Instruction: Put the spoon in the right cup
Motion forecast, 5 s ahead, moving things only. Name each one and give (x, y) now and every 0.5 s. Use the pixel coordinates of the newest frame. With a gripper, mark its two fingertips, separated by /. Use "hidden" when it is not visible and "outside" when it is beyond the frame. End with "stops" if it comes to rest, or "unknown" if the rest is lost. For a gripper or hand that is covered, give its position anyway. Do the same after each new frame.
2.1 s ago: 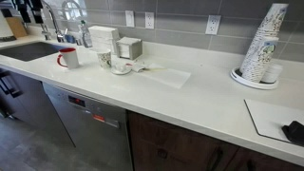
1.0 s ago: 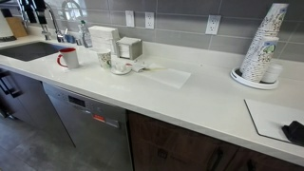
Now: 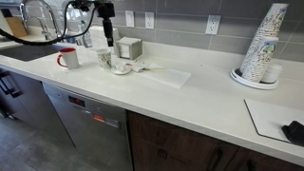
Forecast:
pale plastic spoon: (155, 69) (155, 69) (155, 69) (155, 69) (155, 69) (155, 69) (155, 69) (156, 68) (158, 64) (159, 61) (157, 51)
gripper: (112, 47)/(113, 44) (135, 54)/(136, 50) (138, 54)/(138, 50) (144, 56)/(144, 52) (153, 66)/(153, 60) (155, 70)/(154, 64) (159, 70)/(158, 63) (160, 70)/(159, 66) (160, 69)/(159, 68) (162, 64)/(162, 64) (162, 50)/(162, 50)

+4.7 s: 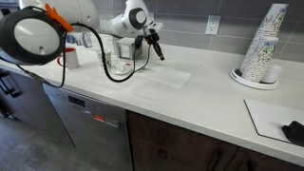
pale plastic spoon: (160, 60) (156, 47) (148, 38) (145, 35) (135, 40) (128, 46) (117, 42) (108, 41) (106, 39) (107, 40) (108, 41)
gripper: (164, 60)/(163, 59) (160, 46)/(160, 45) (152, 37)/(152, 37) (148, 35)/(147, 35) (140, 38)/(139, 38) (131, 48)/(131, 48) (123, 42)/(122, 42) (110, 40)/(110, 40) (111, 38)/(110, 38) (111, 37)/(110, 37) (111, 40)/(110, 40)

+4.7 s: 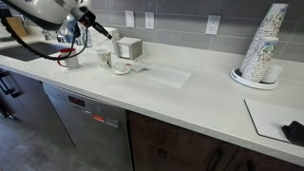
pale plastic spoon: (108, 40) (108, 42) (109, 44) (109, 46) (108, 49) (107, 49) (108, 50) (108, 50) (108, 51) stops
gripper: (111, 38)/(110, 37) (111, 40)/(110, 39) (110, 40)/(109, 39) (112, 44)/(111, 43) (110, 47)/(109, 46) (109, 48)/(108, 47) (110, 48)/(108, 47) (110, 47)/(107, 46) (104, 38)/(98, 37) (94, 39)/(86, 36) (93, 37)/(84, 33)

